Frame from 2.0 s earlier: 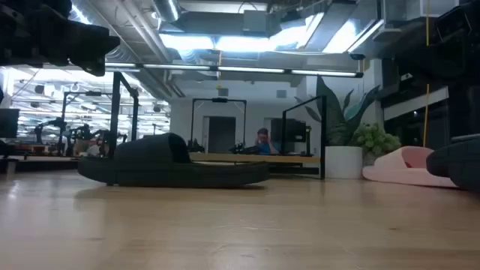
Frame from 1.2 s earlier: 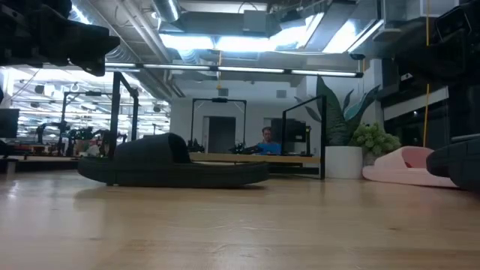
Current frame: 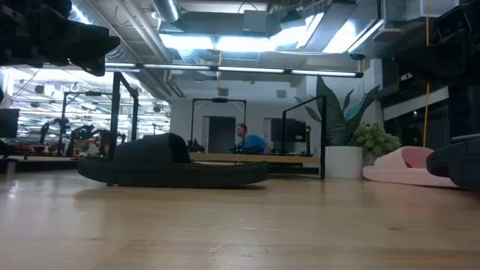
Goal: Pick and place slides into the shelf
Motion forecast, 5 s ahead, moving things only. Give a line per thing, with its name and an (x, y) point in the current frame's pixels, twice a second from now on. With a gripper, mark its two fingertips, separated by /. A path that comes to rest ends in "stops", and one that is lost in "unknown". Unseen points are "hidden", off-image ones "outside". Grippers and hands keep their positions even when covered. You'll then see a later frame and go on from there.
robot's left gripper: (117, 41)/(108, 36) (117, 41)/(108, 36) (117, 41)/(108, 36) (117, 41)/(108, 36) (117, 41)/(108, 36) (121, 40)/(114, 34) (121, 49)/(121, 49) (133, 42)/(133, 42) (144, 46)/(144, 46) (144, 46)/(144, 46) (146, 41)/(146, 41)
robot's right gripper: (394, 49)/(390, 51) (394, 49)/(390, 51) (394, 49)/(390, 51) (394, 49)/(390, 51) (394, 48)/(390, 49) (394, 43)/(390, 45) (393, 40)/(391, 42) (381, 20)/(381, 21) (362, 31)/(362, 32) (384, 54)/(384, 54) (423, 74)/(423, 74)

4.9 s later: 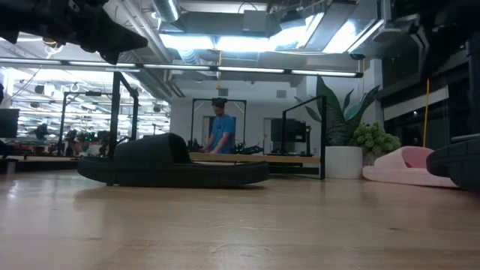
robot's right gripper: (422, 74)/(422, 74) (427, 95)/(425, 93) (422, 116)/(417, 107) (417, 121)/(410, 113) (419, 127)/(411, 120) (415, 129)/(408, 122) (415, 129)/(408, 122) (417, 135)/(412, 128) (414, 145)/(409, 137) (409, 143)/(406, 136) (406, 143)/(406, 136)

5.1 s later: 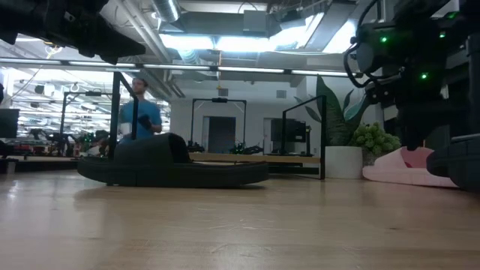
robot's right gripper: (406, 143)/(406, 136) (407, 143)/(407, 142) (393, 146)/(393, 146) (398, 144)/(398, 144) (401, 144)/(401, 143) (379, 113)/(378, 112) (366, 116)/(366, 115) (381, 128)/(380, 124) (397, 135)/(394, 126) (401, 143)/(397, 134) (403, 151)/(401, 140)

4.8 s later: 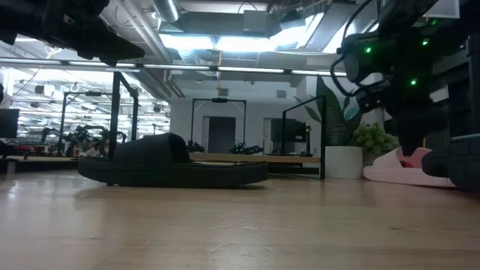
pink slide sandal: (409, 168) (409, 167) (412, 167) (397, 137) (397, 104) (383, 59) (339, 32) (302, 52) (281, 85) (280, 102) (283, 115)
robot's right gripper: (403, 150)/(400, 139) (402, 148)/(401, 142) (403, 146)/(403, 146) (377, 114)/(377, 114) (377, 87)/(377, 87) (363, 44)/(363, 44) (326, 13)/(326, 13) (292, 31)/(293, 31) (271, 64)/(271, 63) (269, 85)/(269, 84) (276, 90)/(276, 90)

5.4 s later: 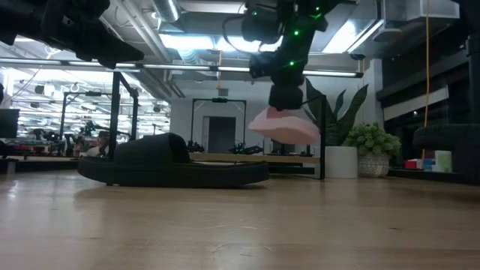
pink slide sandal: (283, 127) (287, 130) (288, 136) (289, 140) (288, 140) stops
robot's right gripper: (277, 103)/(277, 103) (279, 104)/(279, 104) (281, 114)/(281, 114) (281, 115)/(281, 115) (281, 117)/(281, 117) (281, 121)/(281, 120) (280, 124)/(280, 120) (270, 111)/(271, 106) (258, 69)/(259, 67) (252, 66)/(252, 66) (245, 70)/(245, 70)

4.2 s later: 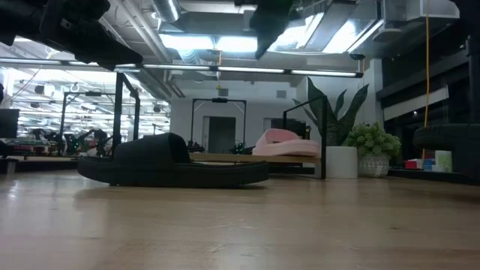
robot's left gripper: (140, 59)/(140, 59) (133, 53)/(133, 53) (129, 45)/(129, 45) (119, 23)/(119, 23) (106, 23)/(106, 23) (75, 26)/(75, 26) outside outside outside outside outside
robot's right gripper: (253, 51)/(254, 51) (246, 81)/(246, 81) (249, 54)/(249, 54) (266, 43)/(266, 43) (270, 49)/(270, 49) (271, 59)/(271, 59) (270, 51)/(270, 51) (271, 43)/(271, 43) stops

